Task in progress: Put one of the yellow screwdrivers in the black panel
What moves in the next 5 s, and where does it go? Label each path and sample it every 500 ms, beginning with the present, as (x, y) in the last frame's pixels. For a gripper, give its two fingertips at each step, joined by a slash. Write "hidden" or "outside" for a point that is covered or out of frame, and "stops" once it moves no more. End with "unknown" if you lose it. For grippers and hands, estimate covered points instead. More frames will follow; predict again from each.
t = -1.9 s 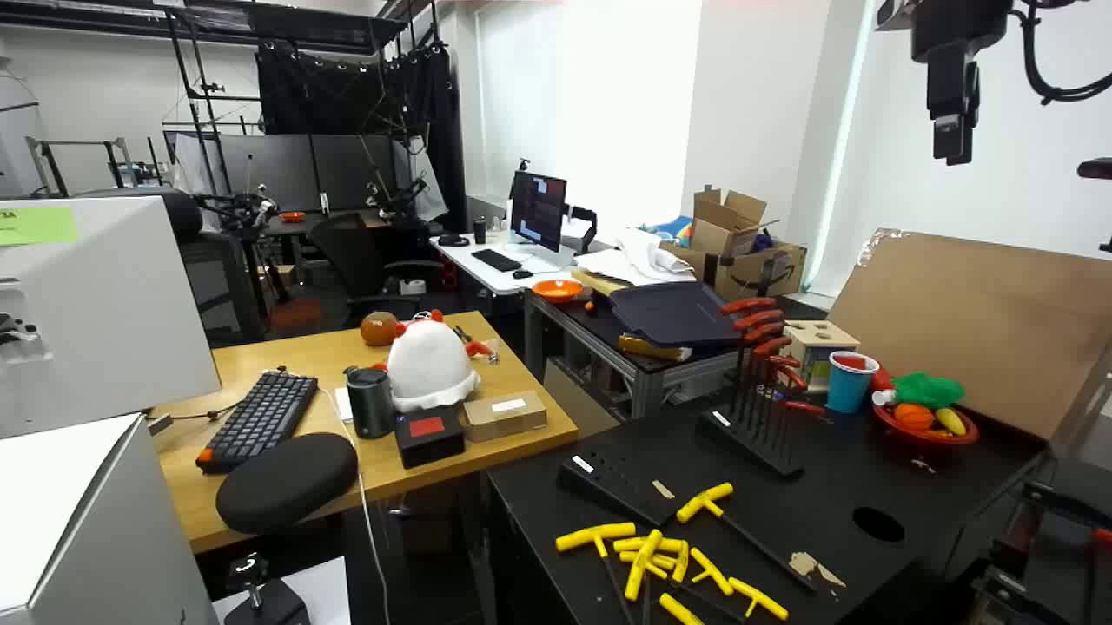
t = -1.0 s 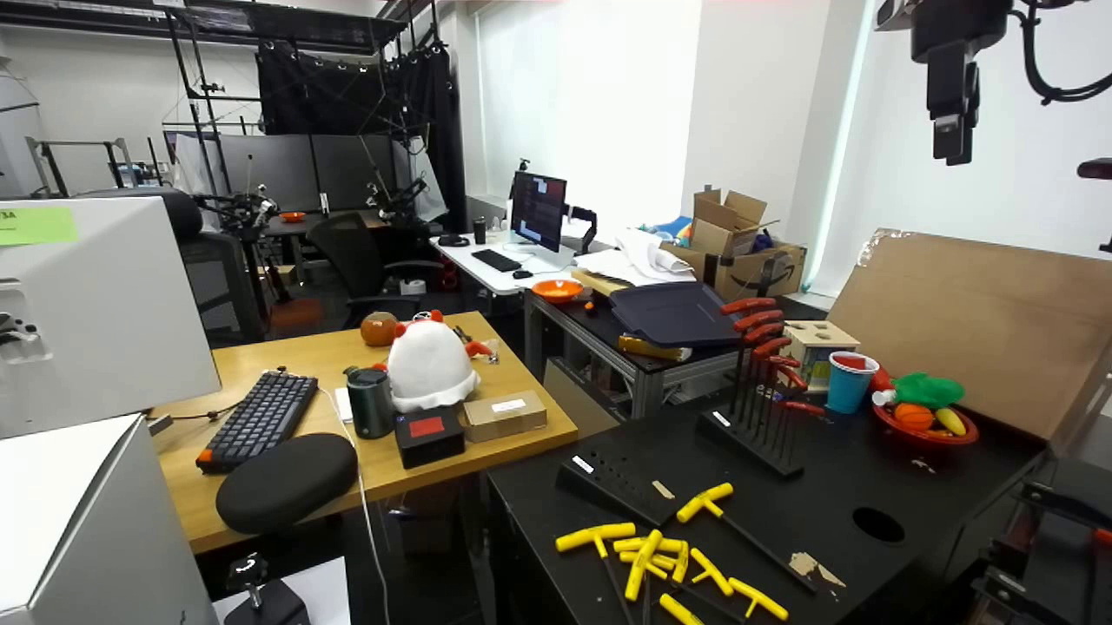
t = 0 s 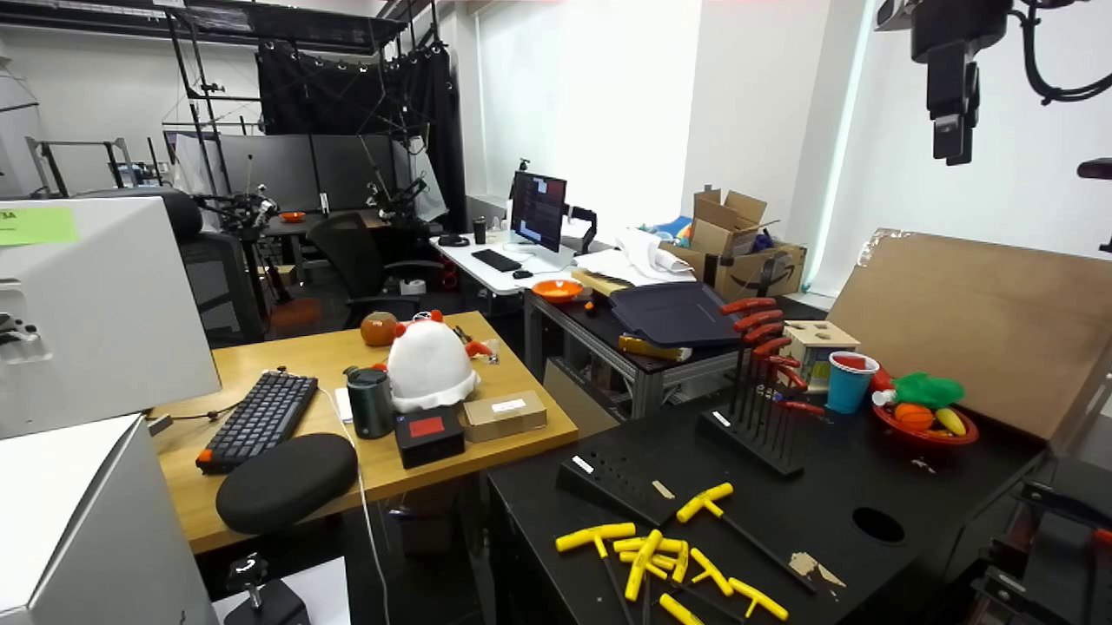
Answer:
gripper: (953, 165)/(944, 157) (949, 168)/(940, 162) (863, 250)/(843, 248) (803, 331)/(773, 332) (766, 386)/(735, 393) (755, 437)/(723, 450) (750, 472)/(713, 485) (746, 503)/(708, 518) (741, 518)/(703, 537) (730, 508)/(691, 525) (703, 484)/(678, 494)

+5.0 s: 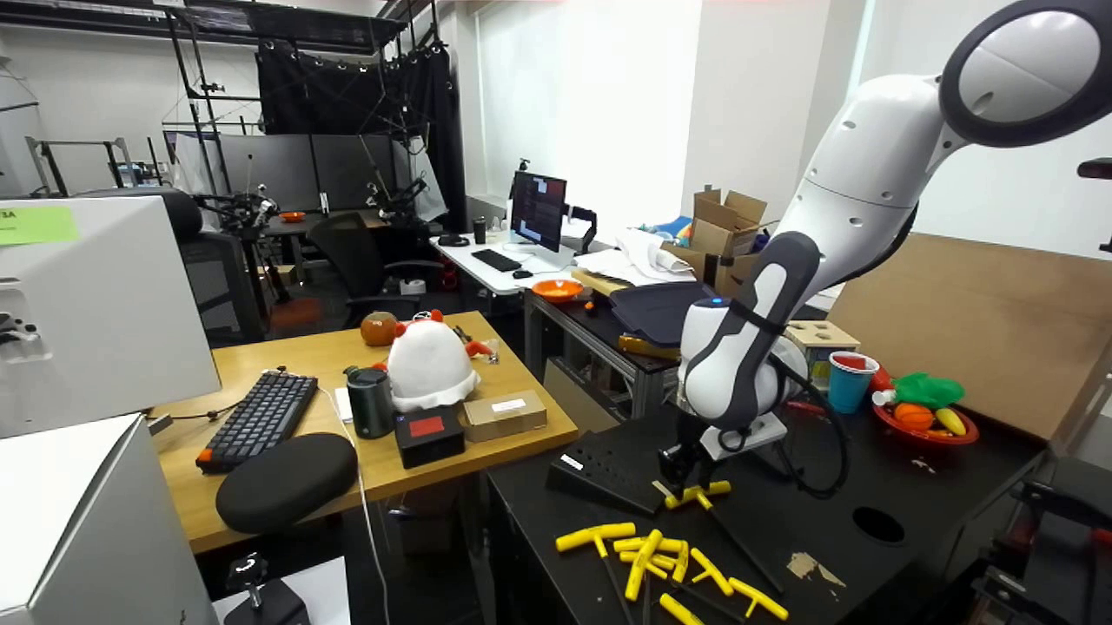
gripper: (703, 484)/(678, 494) (701, 457)/(676, 465) (738, 472)/(698, 485) (739, 492)/(697, 505) (743, 493)/(703, 506) (740, 502)/(703, 519) (732, 501)/(696, 518) (729, 506)/(692, 523) (726, 509)/(689, 525) (723, 498)/(685, 511) (721, 484)/(682, 496)

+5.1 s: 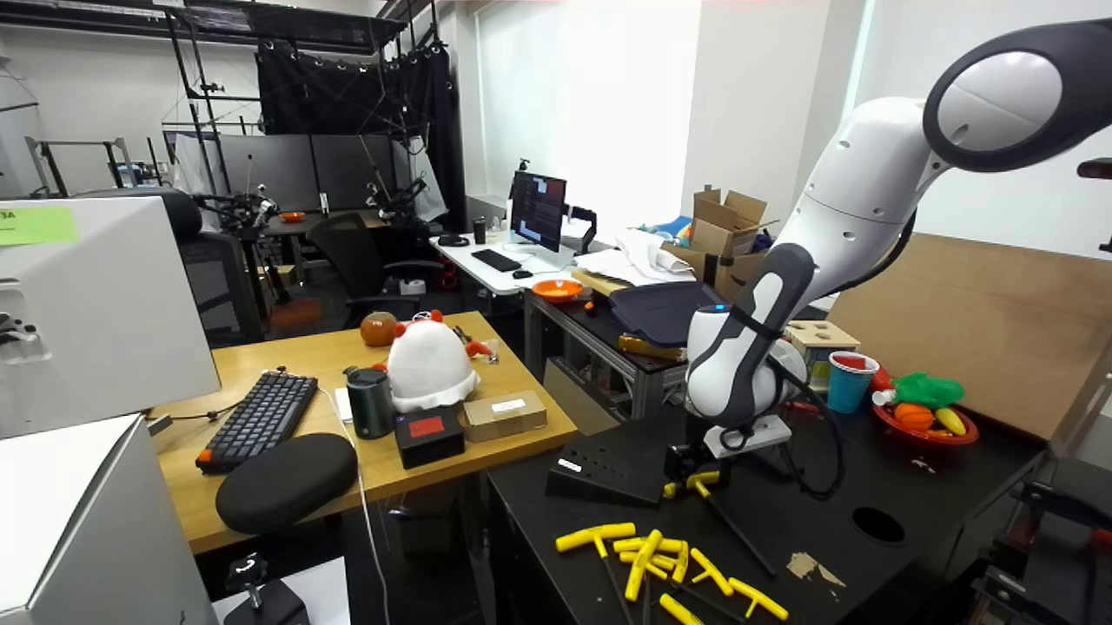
yellow T-handle screwdriver: (718, 514) (716, 516) (716, 516) (716, 516) (716, 516) (713, 516) (710, 513) (703, 492) (679, 473) (643, 466) (625, 461)
gripper: (722, 481)/(683, 493) (720, 475)/(681, 488) (722, 474)/(682, 487) (726, 482)/(686, 495) (724, 487)/(689, 499) (713, 497)/(701, 501) (710, 498)/(703, 500) (701, 474)/(695, 475) (688, 462)/(682, 463) (639, 452)/(632, 455) (626, 449)/(621, 453)

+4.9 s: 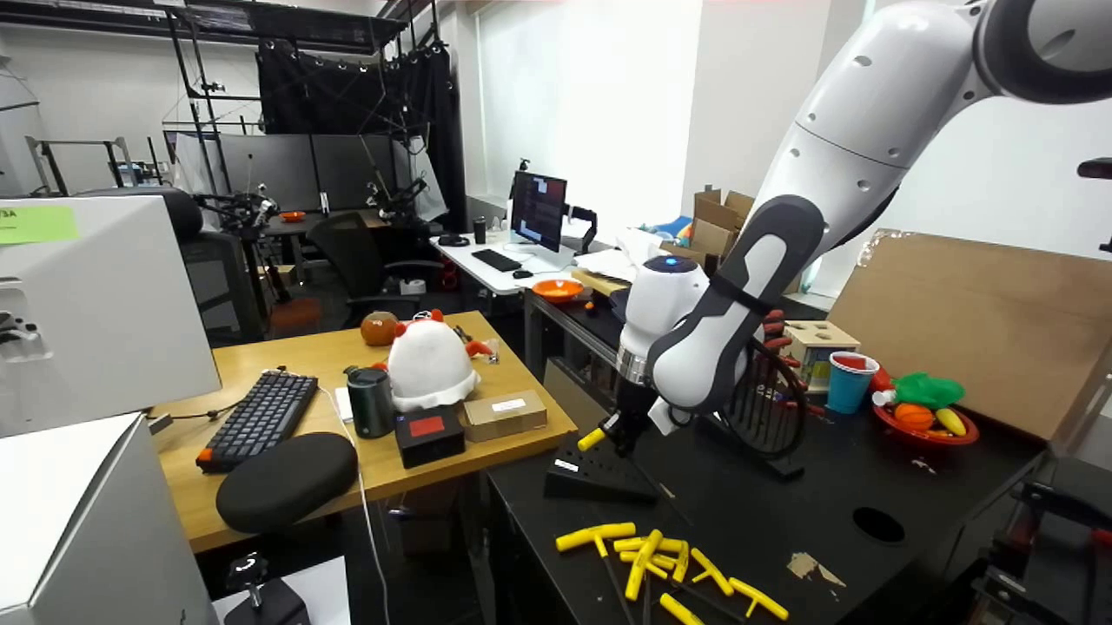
yellow T-handle screwdriver: (629, 462) (615, 459) (587, 444) (588, 437) (592, 457) (588, 456) (594, 452) (599, 448) (598, 451) stops
gripper: (626, 448)/(620, 452) (607, 447)/(603, 451) (576, 432)/(572, 437) (579, 425)/(575, 429) (584, 448)/(580, 452) (579, 444)/(575, 449) (587, 437)/(582, 442) (596, 431)/(592, 436) (599, 429)/(595, 433) (585, 446)/(581, 450) (590, 444)/(586, 448)

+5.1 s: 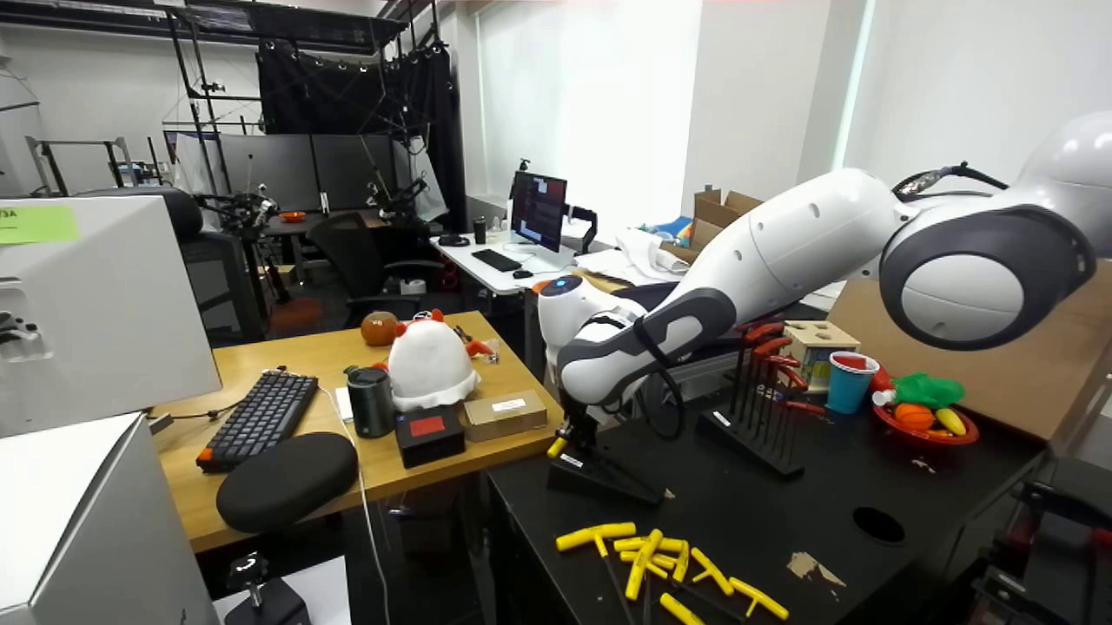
yellow T-handle screwdriver: (596, 457) (605, 456) (643, 453) (657, 458) (671, 464) (684, 469) (676, 470) (668, 471) stops
black panel with holes: (605, 474) (614, 476) (652, 474) (662, 479) (672, 483) (681, 488) (676, 489) stops
gripper: (590, 444)/(586, 448) (597, 443)/(594, 448) (636, 441)/(633, 446) (664, 454)/(660, 458) (652, 444)/(648, 447) (673, 456)/(669, 460) (680, 471)/(676, 474) (665, 467)/(661, 471) (654, 460)/(650, 466) (655, 444)/(638, 464) (654, 433)/(621, 449)

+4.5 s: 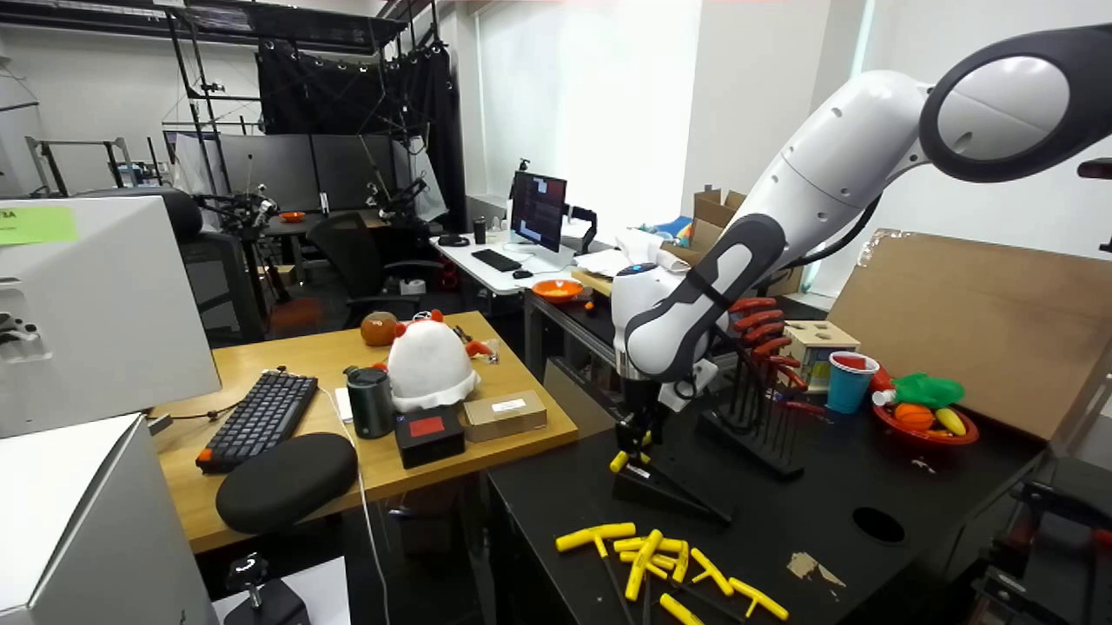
gripper: (655, 443)/(636, 463) (654, 433)/(621, 449) (651, 440)/(607, 441) (652, 436)/(607, 424) (664, 443)/(622, 424) (659, 455)/(619, 431) (663, 451)/(625, 427) (665, 451)/(626, 428) (666, 467)/(626, 444) (658, 457)/(619, 431) (653, 440)/(615, 416)

